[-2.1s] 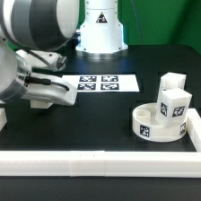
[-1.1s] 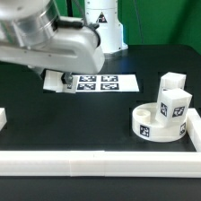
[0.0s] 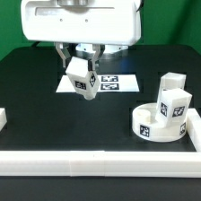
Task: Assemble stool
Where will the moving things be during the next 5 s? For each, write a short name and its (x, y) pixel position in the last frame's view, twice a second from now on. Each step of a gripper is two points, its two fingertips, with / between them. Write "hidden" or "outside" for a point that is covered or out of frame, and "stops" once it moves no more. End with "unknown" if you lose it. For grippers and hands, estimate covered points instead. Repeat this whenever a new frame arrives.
white stool leg: (83, 78) (101, 73) (116, 78) (139, 79) (144, 79) (144, 81) (144, 84) (144, 88) (142, 91) (139, 92) (134, 93)
white stool leg: (173, 108) (173, 108) (173, 108) (173, 108) (173, 108) (173, 108) (173, 108) (172, 108) (171, 108) (167, 108) (166, 108)
white stool leg: (170, 92) (170, 92) (170, 92) (170, 92) (170, 92) (170, 92) (170, 92) (170, 92) (169, 92) (165, 92) (164, 92)
round white stool seat: (160, 122) (160, 122) (160, 122) (160, 122) (160, 122) (159, 122) (159, 122) (159, 122) (158, 122) (154, 122) (153, 122)
gripper: (72, 68)/(89, 69) (90, 61)/(108, 61) (108, 63)/(126, 62) (135, 65)/(154, 64) (135, 65)/(153, 65) (135, 66)/(154, 65) (131, 73)/(150, 73) (133, 74)/(151, 74) (135, 77)/(153, 77) (129, 78)/(148, 79) (127, 80)/(151, 81)

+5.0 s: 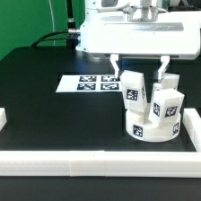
gripper: (127, 80)/(151, 81) (120, 79)/(156, 80) (105, 69)/(141, 72) (95, 59)/(133, 61) (102, 70)/(139, 71) (108, 70)/(144, 71) (105, 70)/(141, 70) (104, 73)/(138, 69) (102, 74)/(130, 68) (109, 76)/(125, 68) (109, 76)/(123, 68)

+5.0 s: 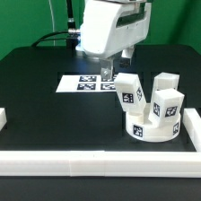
white stool leg: (166, 108) (166, 108) (166, 109) (165, 111) (159, 115) (147, 120) (135, 124) (132, 125) stops
white stool leg: (164, 92) (164, 92) (164, 93) (163, 94) (167, 99) (169, 106) (169, 113) stops
round white stool seat: (153, 122) (153, 122) (153, 123) (152, 125) (151, 129) (148, 134) (144, 137) stops
gripper: (109, 76)/(123, 68) (114, 86)/(129, 77) (119, 89)/(136, 79) (122, 86)/(131, 81) (120, 84)/(134, 82) (122, 83)/(142, 84) (121, 83)/(141, 85) (113, 82)/(149, 86) (112, 76)/(149, 80) (109, 62)/(148, 62) (110, 65)/(149, 63)

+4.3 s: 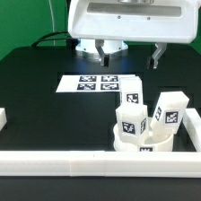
white stool leg: (132, 98) (132, 98) (132, 98) (132, 98) (132, 98) (131, 98) (129, 99) (126, 100) (124, 100) stops
white stool leg: (132, 125) (132, 125) (132, 125) (132, 125) (132, 125) (132, 125) (131, 125) (124, 125) (107, 123) (98, 121) (98, 121)
white stool leg: (169, 114) (169, 114) (169, 114) (169, 114) (169, 114) (169, 114) (168, 114) (163, 117) (151, 122) (143, 124) (143, 124)
round white stool seat: (143, 138) (143, 138) (143, 138) (143, 138) (143, 138) (143, 138) (142, 138) (137, 139) (127, 140) (121, 140) (121, 140)
gripper: (109, 65)/(147, 66) (110, 63)/(149, 63) (108, 72)/(146, 71) (107, 75)/(145, 74) (105, 80)/(143, 80) (104, 84)/(142, 83) (112, 84)/(135, 83) (114, 83)/(134, 84) (115, 82)/(134, 85) (118, 82)/(134, 86) (111, 81)/(143, 88)

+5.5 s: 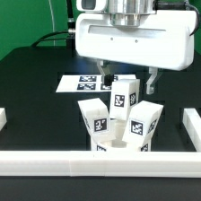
white stool leg: (124, 100) (125, 101) (124, 101) (127, 101) (130, 102) (128, 103) (127, 104) stops
white stool leg: (98, 121) (97, 121) (95, 121) (94, 120) (95, 119) (88, 118) (84, 115) stops
white stool leg: (143, 124) (142, 124) (140, 124) (138, 125) (138, 125) (129, 128) (116, 128) (115, 129) stops
round white stool seat: (121, 140) (120, 140) (119, 140) (118, 140) (119, 140) (114, 141) (109, 140) stops
gripper: (111, 85)/(144, 92) (115, 87)/(137, 91) (117, 87)/(134, 91) (119, 87)/(132, 91) (125, 87)/(133, 92) (125, 89)/(126, 93) (126, 90)/(121, 93) (129, 89)/(117, 95) (134, 82)/(123, 90) (135, 78)/(126, 87) (125, 75)/(142, 82)

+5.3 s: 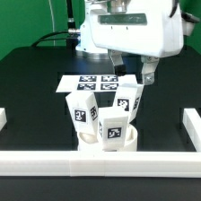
white stool leg: (127, 105) (127, 105) (127, 105) (127, 105) (127, 105) (127, 105) (127, 105) (128, 104) (129, 104) (114, 103) (111, 104)
white stool leg: (83, 114) (83, 114) (83, 114) (83, 114) (83, 114) (83, 114) (83, 114) (85, 112) (87, 110) (84, 100) (90, 99)
white stool leg: (113, 129) (113, 129) (113, 129) (113, 129) (113, 129) (113, 129) (113, 129) (111, 128) (106, 126) (79, 118) (71, 112)
round white stool seat: (107, 139) (107, 139) (107, 139) (107, 139) (107, 139) (107, 139) (107, 139) (108, 139) (108, 138) (93, 132) (91, 129)
gripper: (121, 76)/(145, 82) (112, 77)/(149, 80) (105, 78)/(145, 78) (108, 80)/(142, 76) (115, 80)/(138, 74) (112, 87)/(135, 80) (108, 93)/(131, 85) (117, 95)/(132, 89) (117, 94)/(129, 90) (102, 91)/(121, 90) (102, 90)/(122, 92)

